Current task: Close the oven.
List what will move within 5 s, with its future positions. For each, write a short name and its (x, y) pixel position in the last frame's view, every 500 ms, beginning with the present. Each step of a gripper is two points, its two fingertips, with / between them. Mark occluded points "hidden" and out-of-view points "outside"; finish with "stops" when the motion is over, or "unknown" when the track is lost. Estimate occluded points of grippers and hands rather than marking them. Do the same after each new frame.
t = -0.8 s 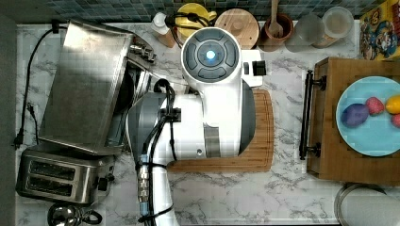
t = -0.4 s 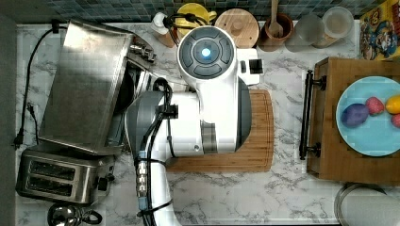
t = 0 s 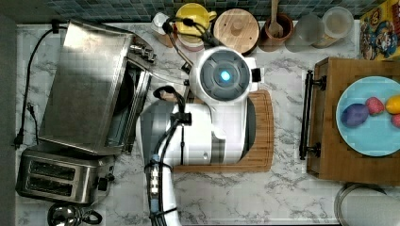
gripper: (209, 86)/(204, 82) (208, 111)/(203, 108) (209, 117)/(204, 114) (207, 127)/(203, 125) (206, 126)/(202, 124) (205, 130)/(201, 128) (195, 127)/(192, 126) (194, 124)/(190, 123) (193, 126)/(189, 125) stops

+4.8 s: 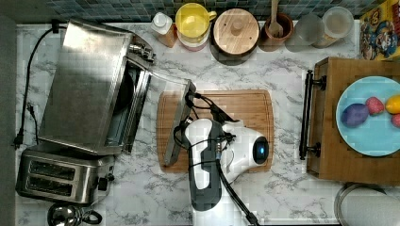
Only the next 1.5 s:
gripper: (192, 127)/(189, 125) (189, 128)/(186, 125) (184, 125)/(180, 123) (181, 121)/(177, 120)

